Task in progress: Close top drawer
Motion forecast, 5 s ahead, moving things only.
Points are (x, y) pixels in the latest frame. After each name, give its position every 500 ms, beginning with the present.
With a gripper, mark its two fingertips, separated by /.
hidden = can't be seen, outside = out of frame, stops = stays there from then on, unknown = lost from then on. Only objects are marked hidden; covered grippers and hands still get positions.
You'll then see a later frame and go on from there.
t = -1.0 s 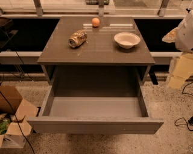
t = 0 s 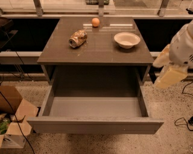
grey top drawer: (95, 102) (95, 102) (95, 102) (95, 102) (95, 102) (95, 101) (95, 98) (95, 95) (95, 91) (95, 89) (95, 86)
robot gripper with yellow fingers: (153, 65)/(155, 86) (149, 88)/(151, 100) (145, 112)/(146, 115) (143, 116)/(143, 119) (136, 123)/(136, 126) (131, 126)/(132, 129) (128, 124)/(129, 127) (127, 119)/(128, 122) (125, 113)/(126, 116) (120, 105)/(121, 107) (118, 100)/(119, 102)

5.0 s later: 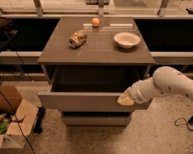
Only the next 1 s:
grey top drawer: (95, 86) (95, 82) (95, 79)
robot gripper with yellow fingers: (118, 100)/(119, 102) (117, 94)/(117, 101) (115, 87)/(111, 105)

